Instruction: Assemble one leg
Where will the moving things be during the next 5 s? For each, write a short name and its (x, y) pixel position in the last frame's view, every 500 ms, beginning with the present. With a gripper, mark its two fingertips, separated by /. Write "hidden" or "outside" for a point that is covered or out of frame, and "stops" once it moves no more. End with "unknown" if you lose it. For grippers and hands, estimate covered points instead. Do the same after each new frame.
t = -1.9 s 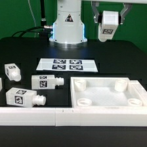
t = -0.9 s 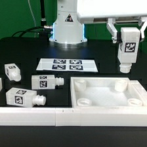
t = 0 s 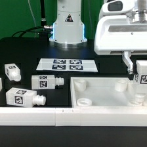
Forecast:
white table leg with tags: (142, 79) (139, 82) (137, 84) (137, 85) (137, 86) (137, 87) (137, 87) (135, 87) (136, 87) (137, 87) (139, 88)
gripper: (136, 72)/outside (133, 75)/(146, 76) (130, 79)/(143, 80) (130, 80)/(143, 80) (123, 74)/outside (124, 71)/outside (117, 82)/outside (125, 84)/(145, 85) (129, 83)/(142, 87) (136, 82)/(142, 87) (124, 80)/outside

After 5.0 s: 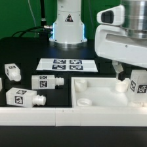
gripper: (124, 80)/outside (120, 82)/outside (130, 85)/outside (133, 85)/outside (134, 84)/(142, 89) (130, 83)/(145, 92) (125, 80)/outside (123, 86)/outside (131, 85)/(145, 86) (133, 84)/(144, 88) (141, 84)/(146, 90)

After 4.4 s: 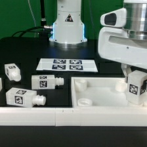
gripper: (132, 84)/(145, 88) (141, 84)/(146, 89) (128, 83)/outside (122, 84)/outside (128, 85)/outside (131, 85)/(144, 88) (138, 85)/(143, 90) (132, 84)/(146, 93) (128, 85)/outside (124, 86)/outside (133, 87)/(146, 90)

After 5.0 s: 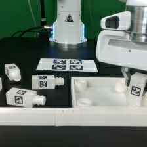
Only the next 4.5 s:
white table leg with tags: (137, 90) (138, 90) (138, 91) (138, 91) (138, 91) (138, 91) (137, 90) (137, 90) (137, 90) (132, 90)
white square tabletop: (108, 95) (108, 95) (108, 95) (108, 95) (108, 95) (108, 95) (108, 95) (108, 95) (108, 94) (105, 93)
gripper: (133, 87)/(146, 90) (137, 87)/(144, 92) (139, 87)/(144, 92) (130, 85)/outside (126, 87)/outside (133, 88)/outside (132, 87)/(144, 90) (135, 86)/(142, 90) (138, 86)/(140, 90) (136, 87)/(134, 91)

